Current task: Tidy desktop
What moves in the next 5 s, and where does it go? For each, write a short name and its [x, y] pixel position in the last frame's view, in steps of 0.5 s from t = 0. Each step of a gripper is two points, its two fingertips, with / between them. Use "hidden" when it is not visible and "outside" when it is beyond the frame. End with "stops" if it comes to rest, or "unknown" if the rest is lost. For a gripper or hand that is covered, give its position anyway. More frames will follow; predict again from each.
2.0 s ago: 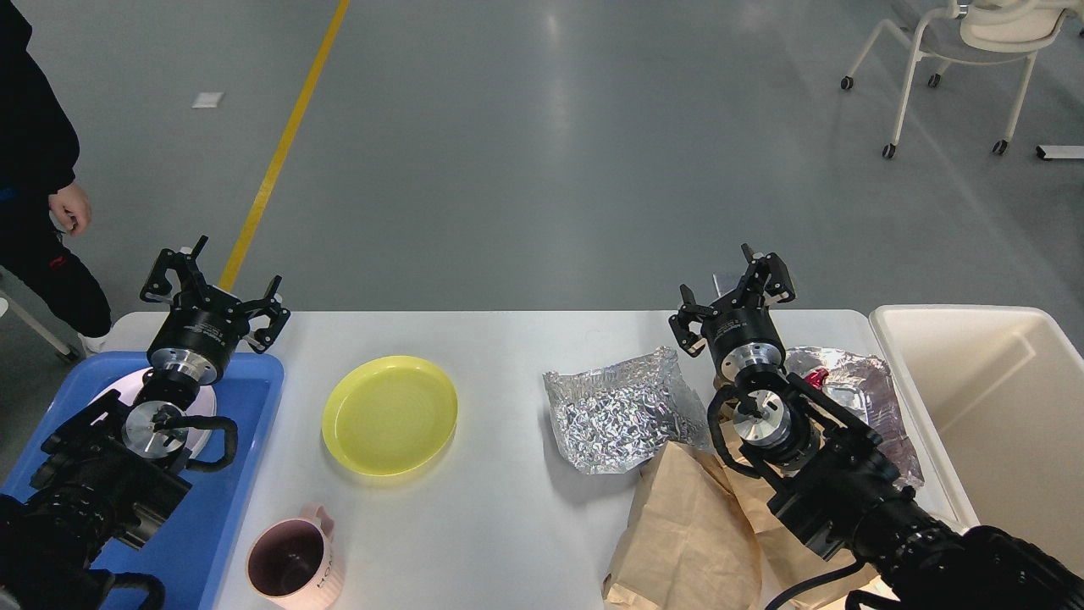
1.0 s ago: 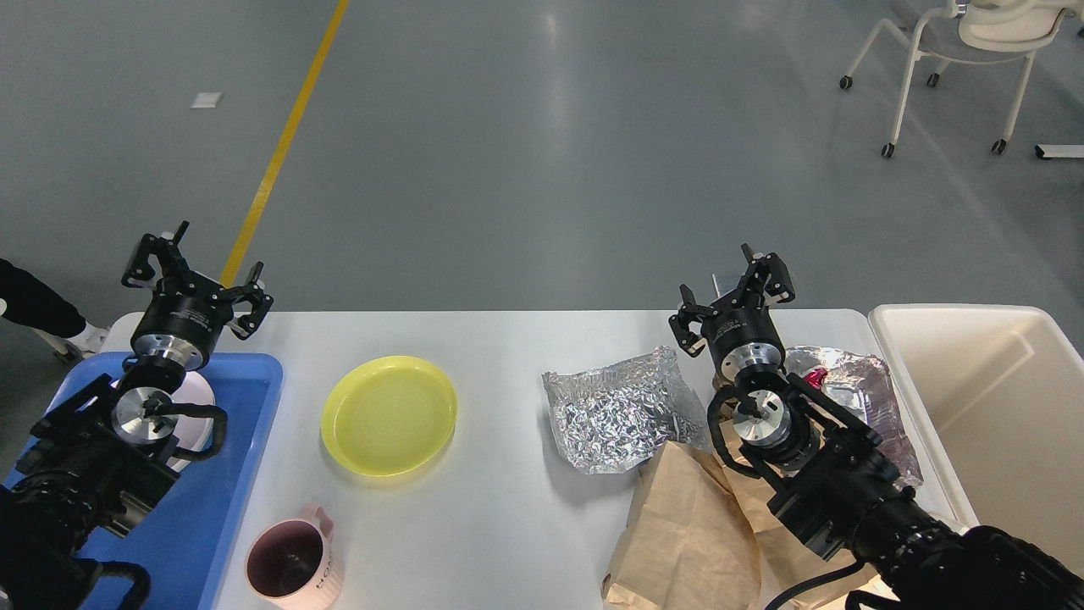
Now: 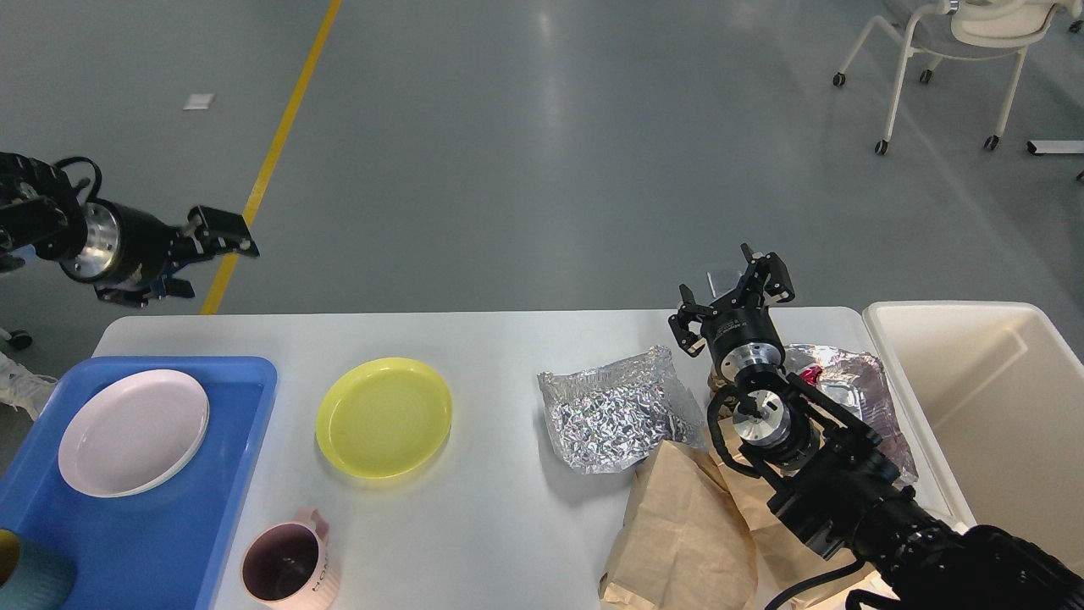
robot's left gripper: [249, 253]/[188, 289] [413, 290]/[347, 317] [458, 282]/[386, 298] [398, 270]/[317, 287] [271, 379]/[181, 387] [240, 443]/[150, 449] [217, 537]/[133, 538] [243, 570]/[164, 570] [269, 579]/[210, 581] [245, 586]/[245, 586] [243, 578]/[243, 578]

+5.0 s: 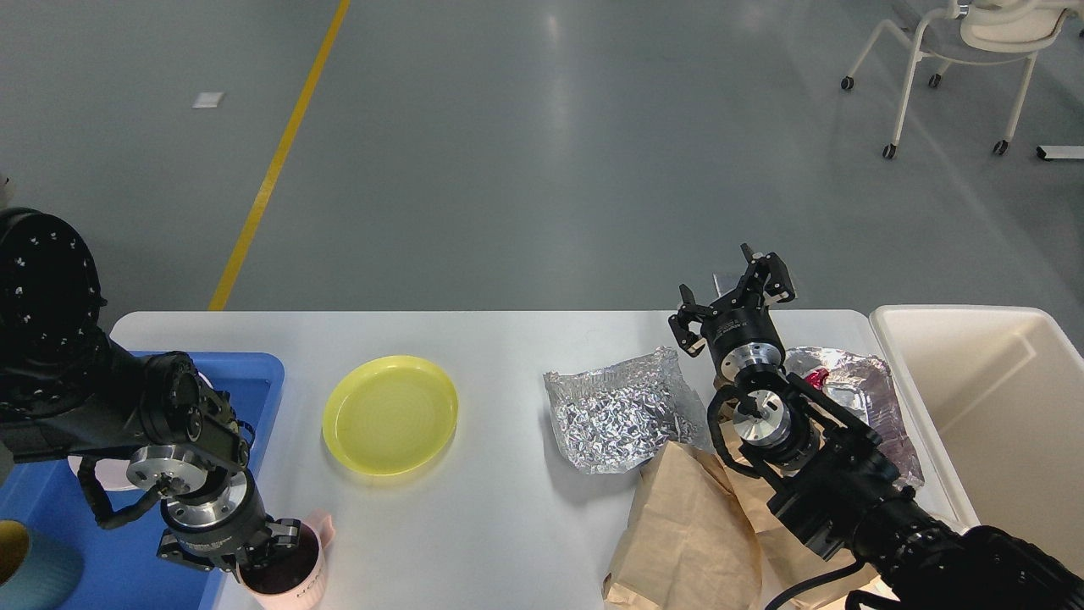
pink mug: [283, 566] [283, 424] [251, 337] [209, 268] [136, 375] [126, 452] [128, 514] [125, 549] [115, 563] stops
robot's left gripper: [243, 574]/[243, 574] [234, 421]/[234, 421] [206, 377]/[206, 377] [149, 188]/[149, 188] [83, 363]/[83, 363] [54, 480]/[54, 480] [86, 559]/[86, 559] [92, 549]/[52, 558] [114, 518]/[16, 538] [131, 387]/[32, 404] [162, 151]/[42, 148]

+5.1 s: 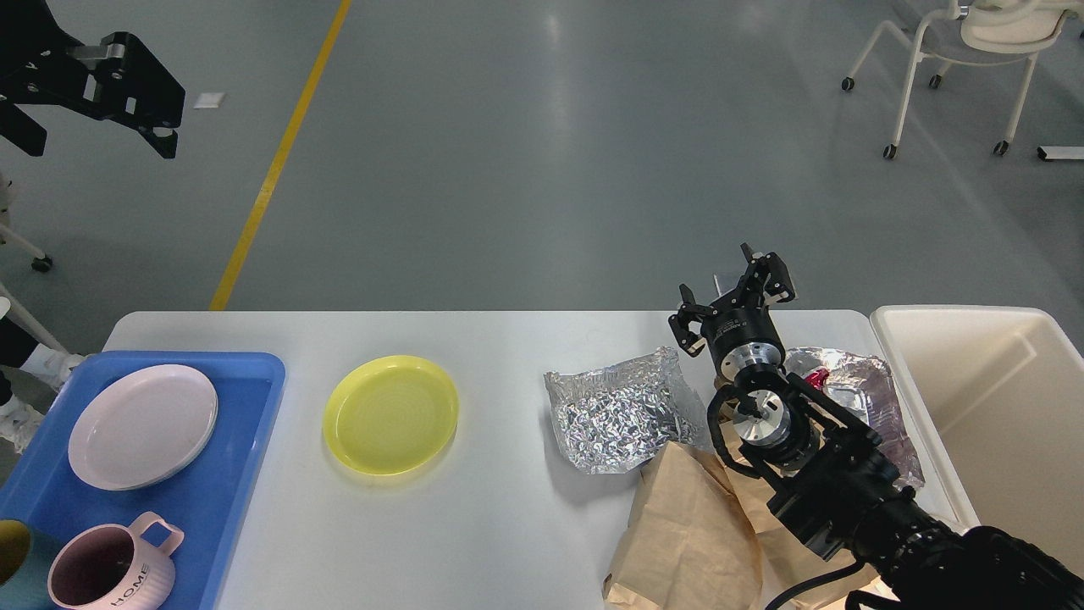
yellow plate: [390, 415] [390, 415] [390, 415] [390, 415] [390, 415] [390, 415] [388, 417] [384, 421] [383, 425] [386, 434] [399, 443]
robot's left gripper: [166, 142]/[46, 138] [223, 308]/[136, 319] [249, 398]/[177, 415] [299, 422]/[235, 441] [327, 444]/[261, 466] [325, 430]/[265, 451] [328, 449]/[288, 466] [331, 451]/[299, 466] [325, 458]/[313, 463] [321, 465]/[321, 465] [326, 469]/[326, 469]

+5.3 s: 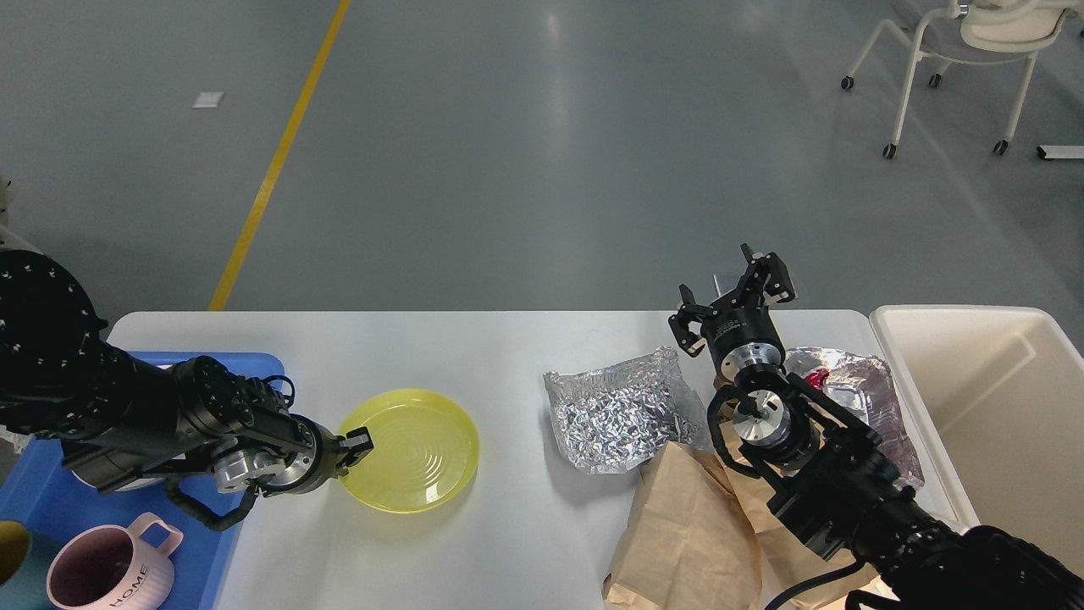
yellow plate: [406, 449] [379, 407] [334, 262] [212, 286] [110, 342] [92, 385] [121, 410] [136, 423] stops
robot's left gripper: [334, 467]/[334, 467] [302, 431]/[302, 431] [224, 242]/[224, 242] [123, 291]/[123, 291] outside [6, 423]/[6, 423] [50, 445]/[37, 453] [70, 414]/[9, 461] outside [108, 119]/[66, 183] [147, 152]/[118, 217]

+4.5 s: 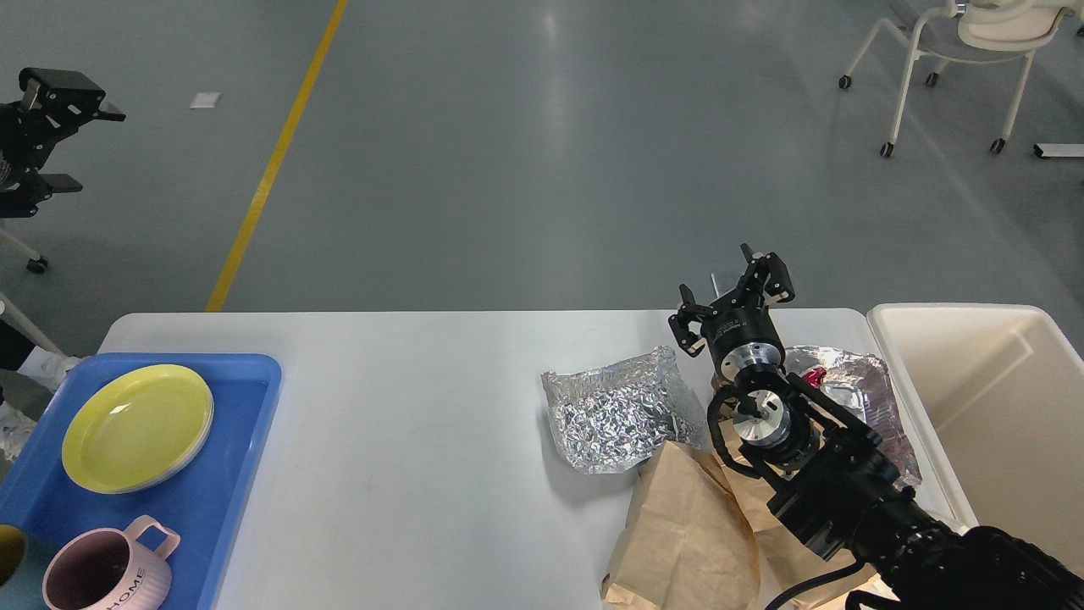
robot's left gripper: [110, 117]/[68, 181] [148, 155]/[119, 219] [197, 159]/[173, 221] [232, 181]/[258, 245] [192, 203]/[250, 248] [195, 207]/[255, 249] [202, 207]/[268, 244] [266, 226]/[321, 271] [272, 229]/[328, 273] [259, 228]/[316, 273] [228, 228]/[289, 268]

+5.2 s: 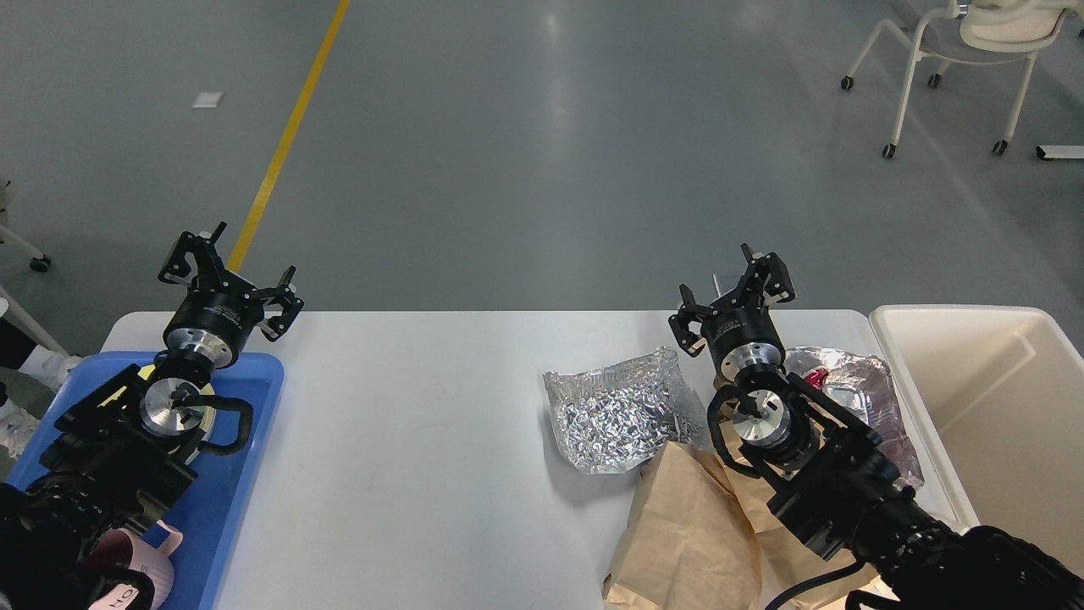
robot's right gripper: [744, 247]/[689, 284] [744, 247]/[689, 284] [743, 246]/[688, 283] [755, 178]/[718, 233] [765, 46]/[738, 117] outside/[831, 69] [824, 25]/[818, 98] [809, 83]/[814, 148] [910, 162]/[914, 223] [877, 76]/[868, 145] outside/[769, 65]

